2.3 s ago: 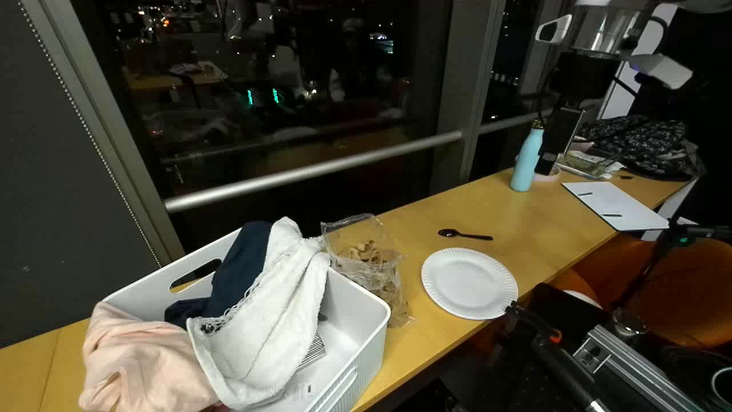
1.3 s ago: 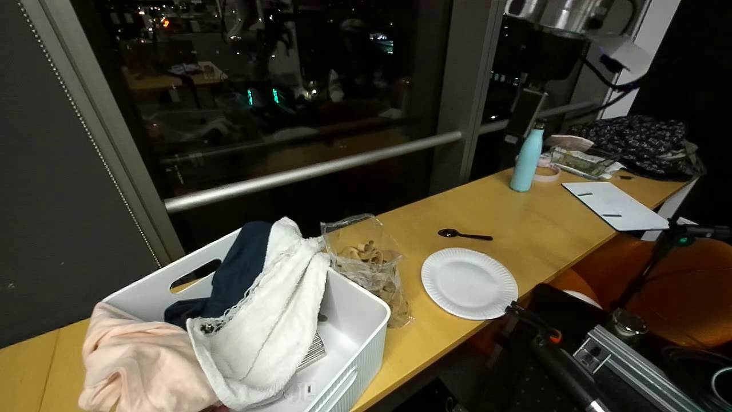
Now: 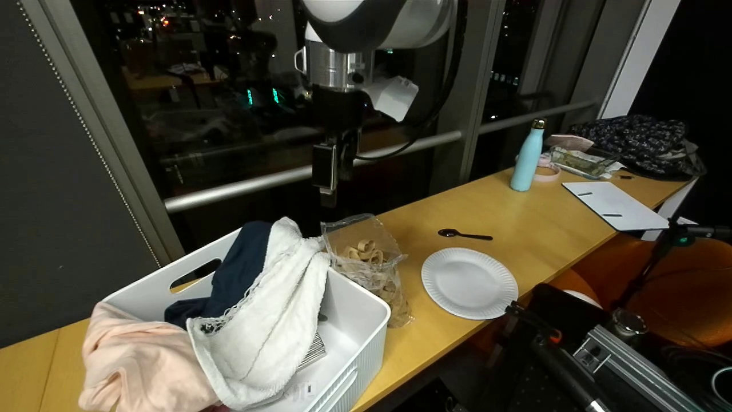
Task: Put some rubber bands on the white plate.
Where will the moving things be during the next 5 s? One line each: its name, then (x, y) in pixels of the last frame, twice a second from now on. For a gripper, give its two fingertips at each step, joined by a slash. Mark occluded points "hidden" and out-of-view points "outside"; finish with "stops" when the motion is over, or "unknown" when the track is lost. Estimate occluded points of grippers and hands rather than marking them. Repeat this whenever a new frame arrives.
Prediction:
gripper: (347, 179)/(331, 203) (375, 227)/(362, 263) (362, 203)/(347, 239) (350, 201)/(334, 234) (356, 229)/(350, 241) (362, 248)/(362, 249) (385, 246)/(381, 260) (380, 233)/(372, 264) (369, 246)/(360, 281) (389, 247)/(381, 281) (379, 243)/(368, 277)

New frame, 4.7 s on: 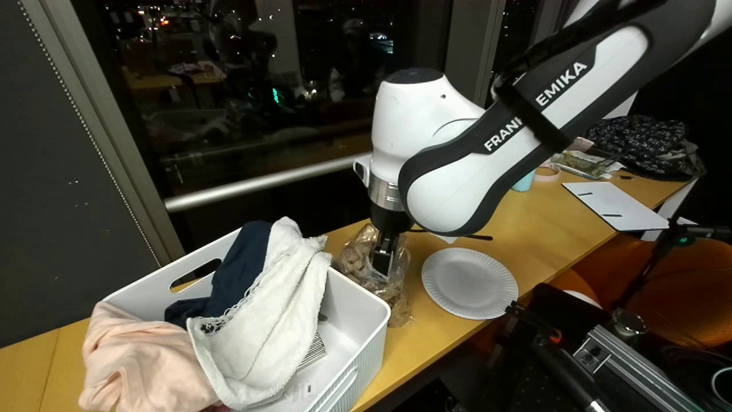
clump of tan rubber bands: (367, 263) (363, 266) (364, 268) (368, 266) (377, 259) (387, 249) (401, 237) (430, 231) (468, 224) (458, 216) (432, 210)
clear plastic bag of rubber bands: (376, 277) (372, 280) (372, 282) (373, 282) (378, 275) (380, 271) (381, 268) (398, 266) (425, 264) (424, 263) (417, 264)
gripper: (390, 246)/(381, 280) (374, 248)/(363, 282) (375, 253)/(364, 284) (374, 269)/(369, 282) (382, 262)/(380, 266) (393, 242)/(390, 247) (401, 232)/(398, 236) (429, 219)/(426, 224) (471, 222)/(468, 226) (472, 215)/(469, 219) (426, 201)/(423, 205)

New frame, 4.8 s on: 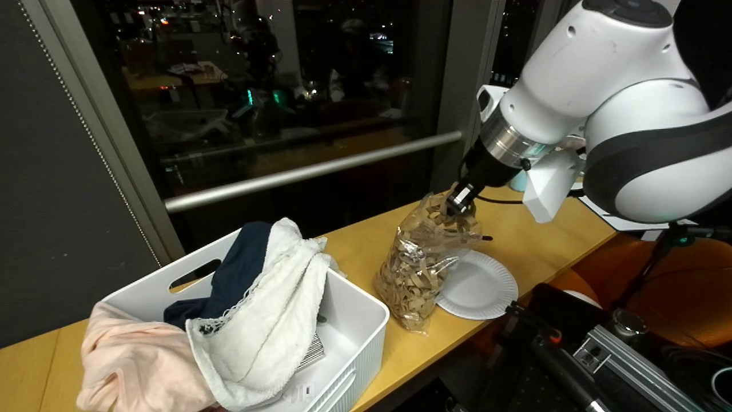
clump of tan rubber bands: (452, 212) (402, 208) (360, 204) (383, 194) (427, 183) (475, 207) (478, 223) (481, 238) (473, 264) (464, 286) (464, 287)
clear plastic bag of rubber bands: (423, 262) (408, 268) (396, 272) (398, 270) stops
gripper: (450, 207)/(447, 210) (388, 202)/(384, 206) (357, 197)/(353, 201) (382, 184)/(379, 188) (429, 166)/(425, 169) (486, 207)/(483, 210) (508, 224)/(504, 226) (490, 233)/(486, 235) (471, 247)/(466, 251) (476, 250)/(458, 262) (482, 246)/(457, 263)

